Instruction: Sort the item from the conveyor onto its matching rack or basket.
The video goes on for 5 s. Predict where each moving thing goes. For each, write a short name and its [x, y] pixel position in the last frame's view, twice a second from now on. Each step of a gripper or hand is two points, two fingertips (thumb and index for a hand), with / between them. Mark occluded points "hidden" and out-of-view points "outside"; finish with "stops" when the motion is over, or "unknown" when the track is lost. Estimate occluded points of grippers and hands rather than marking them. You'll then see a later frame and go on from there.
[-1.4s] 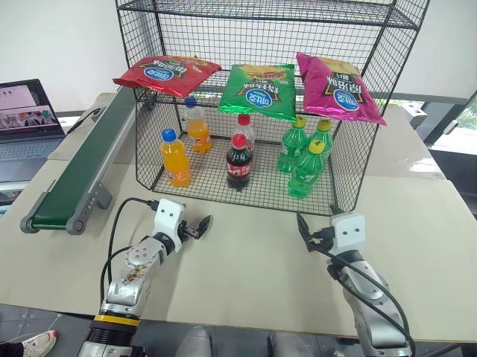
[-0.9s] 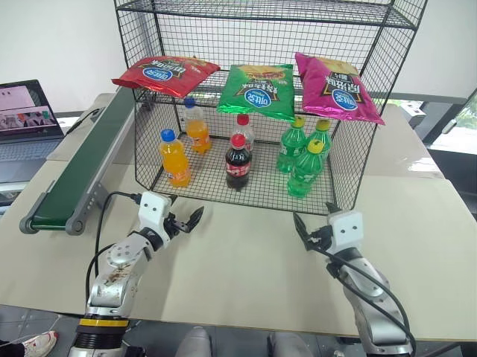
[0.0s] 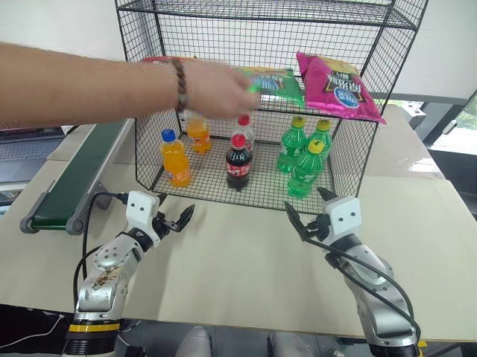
green chip bag: [264, 85] [218, 64] [159, 85] [117, 106] [106, 121] [96, 140] [88, 157] [86, 163] [86, 165] [80, 175] [72, 185]
left gripper: [167, 193]/[195, 205] [163, 192]/[191, 203] [159, 191]/[187, 201] [135, 187]/[161, 198] [56, 168]/[66, 195] [43, 174]/[51, 204] [40, 182]/[50, 213] [46, 180]/[57, 212] [53, 176]/[64, 208] [56, 174]/[64, 206] [57, 172]/[64, 204]
right gripper: [285, 201]/[317, 187] [282, 201]/[315, 187] [280, 202]/[313, 187] [270, 202]/[300, 182] [235, 195]/[254, 158] [229, 197]/[245, 157] stops
human hand: [250, 80]/[260, 97] [198, 48]/[200, 63] [132, 75]/[142, 93] [64, 97]/[69, 103] outside outside outside outside outside outside outside

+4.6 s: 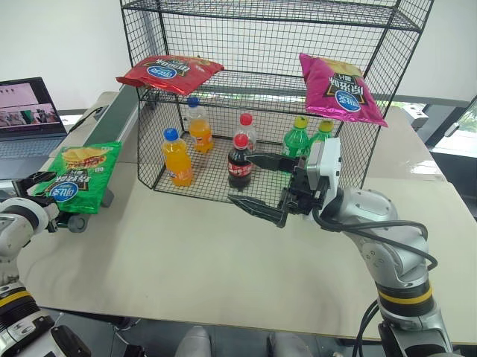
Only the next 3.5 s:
green chip bag: [78, 178] [71, 187] [63, 181] [101, 127] [211, 61] [244, 95] [248, 92] [247, 90]
left gripper: [56, 173]/[64, 205] [57, 172]/[64, 204] [36, 174]/[44, 185] [102, 108]/[103, 115] [211, 19]/[210, 26] [250, 88]/[249, 94] [253, 82]/[252, 89] [252, 78]/[252, 86]
right gripper: [227, 196]/[245, 157] [227, 196]/[244, 157] [225, 198]/[242, 157] [230, 189]/[248, 149] [274, 122]/[316, 91] [279, 123]/[326, 99] [272, 134]/[316, 111] [271, 137]/[314, 115]

